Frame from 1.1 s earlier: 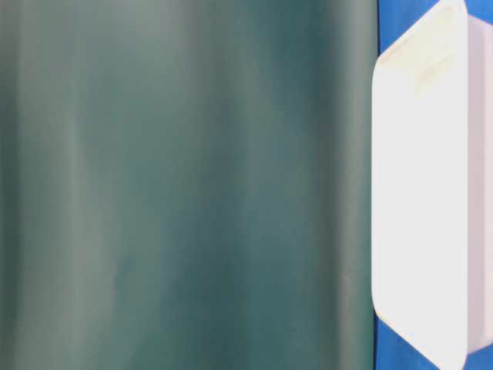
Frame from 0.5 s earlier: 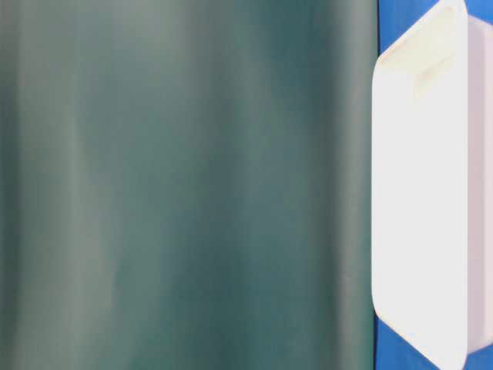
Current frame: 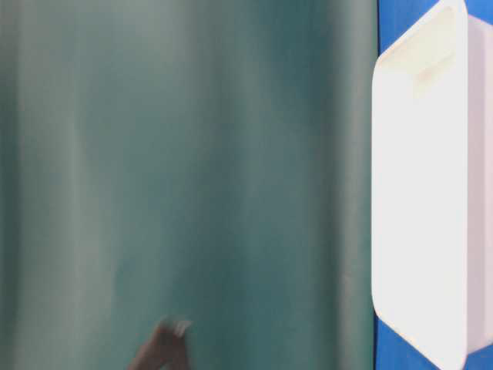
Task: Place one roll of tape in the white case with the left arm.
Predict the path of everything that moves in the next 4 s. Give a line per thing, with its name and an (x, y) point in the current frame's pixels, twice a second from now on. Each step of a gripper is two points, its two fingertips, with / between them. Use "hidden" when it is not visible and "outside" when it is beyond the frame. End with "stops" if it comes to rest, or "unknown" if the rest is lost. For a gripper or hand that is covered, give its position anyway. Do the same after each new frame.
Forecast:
red tape roll: hidden hidden hidden hidden hidden (403, 195) (419, 195) (441, 200) (441, 200)
black robot gripper: (165, 324)/(185, 327) (437, 190)/(489, 216) outside outside outside (415, 193)/(432, 197) (432, 188)/(445, 189) (425, 196)/(438, 197) (310, 214)/(325, 217)

